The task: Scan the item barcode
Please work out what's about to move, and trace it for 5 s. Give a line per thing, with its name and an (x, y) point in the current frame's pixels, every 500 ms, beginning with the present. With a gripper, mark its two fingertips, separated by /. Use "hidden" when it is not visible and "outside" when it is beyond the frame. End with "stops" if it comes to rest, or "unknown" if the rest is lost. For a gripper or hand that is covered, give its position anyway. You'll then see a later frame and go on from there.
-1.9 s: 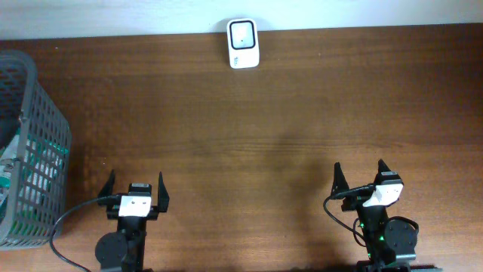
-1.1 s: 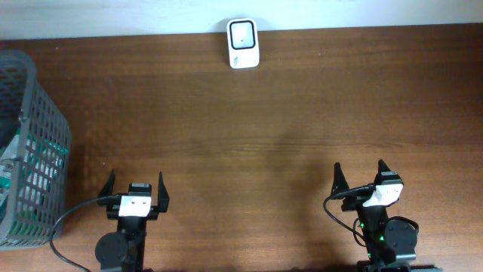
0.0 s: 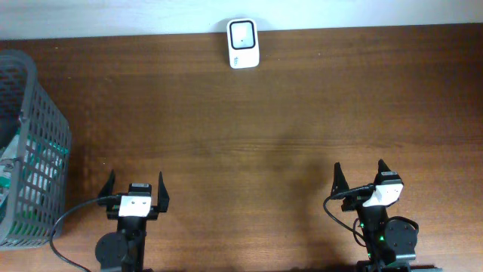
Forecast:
robot's left gripper: (115, 173)/(158, 175) (114, 172)/(158, 174) (114, 172)/(158, 174) (112, 170)/(157, 171) (108, 164)/(154, 166) (113, 98)/(160, 113) (127, 59)/(168, 75) outside/(41, 32) outside outside outside/(23, 148)

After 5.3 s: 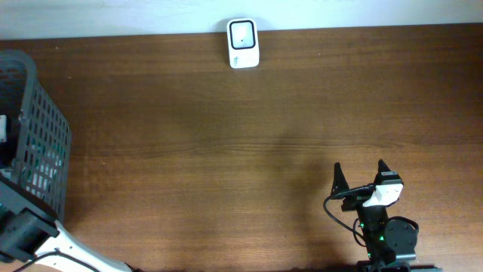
green and white flat packet: (23, 172) (21, 171) (1, 132) (3, 59) (135, 72) (210, 123) (225, 140) (229, 146) (233, 153) (240, 154) (246, 155)
robot's left gripper: outside/(24, 153) (9, 156)/(9, 156) outside outside (154, 24)/(154, 24) (243, 104)/(243, 104) (250, 118)/(250, 118) (258, 121)/(258, 121) (258, 130)/(258, 130) (280, 131)/(280, 131) (263, 113)/(288, 128)

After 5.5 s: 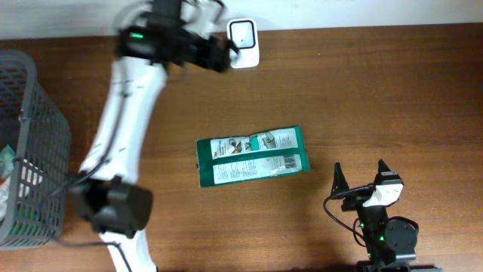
robot's left gripper: (202, 38)/(236, 50) (51, 13)/(100, 10) outside outside outside/(14, 172) outside/(17, 203) (9, 246)/(31, 211) (3, 232)/(18, 207) (17, 228)/(31, 200) (13, 221)/(26, 197) outside

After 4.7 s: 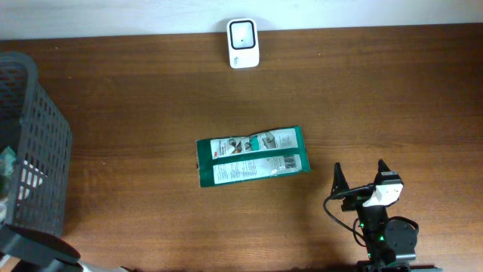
small jar with green lid: hidden hidden (112, 54) (151, 87) (189, 119) (185, 125) (181, 130) stops
robot's left gripper: outside outside (89, 55)/(117, 44) (166, 106)/(189, 102) (178, 113)/(199, 111) (183, 122)/(204, 121) (162, 127)/(193, 127) (152, 79)/(191, 77) (64, 39)/(116, 27) outside outside

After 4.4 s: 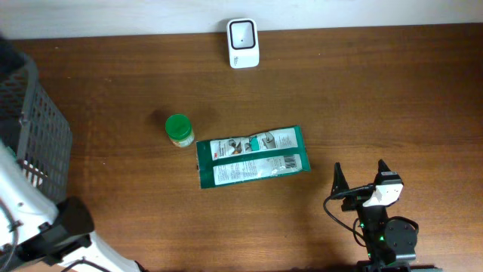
small orange tissue pack: hidden (3, 182) hidden hidden hidden hidden hidden (190, 73) (216, 113) (223, 127) (223, 128)
robot's left gripper: outside/(10, 55) outside outside outside outside outside outside (169, 65)/(169, 65) (227, 117)/(227, 117) (214, 119)/(225, 124) (128, 53)/(154, 55)

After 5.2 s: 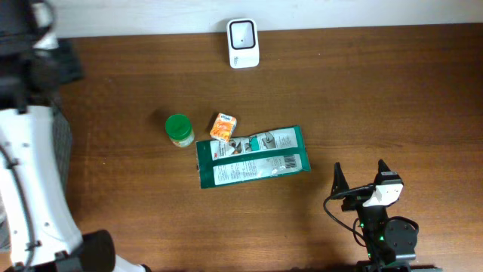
robot's left gripper: (39, 68)/(68, 60) outside outside/(12, 164) outside/(26, 180) (1, 183)/(29, 180) (18, 177)/(19, 177) (11, 195)/(46, 179) (13, 190)/(37, 182) (26, 176)/(26, 176) outside outside

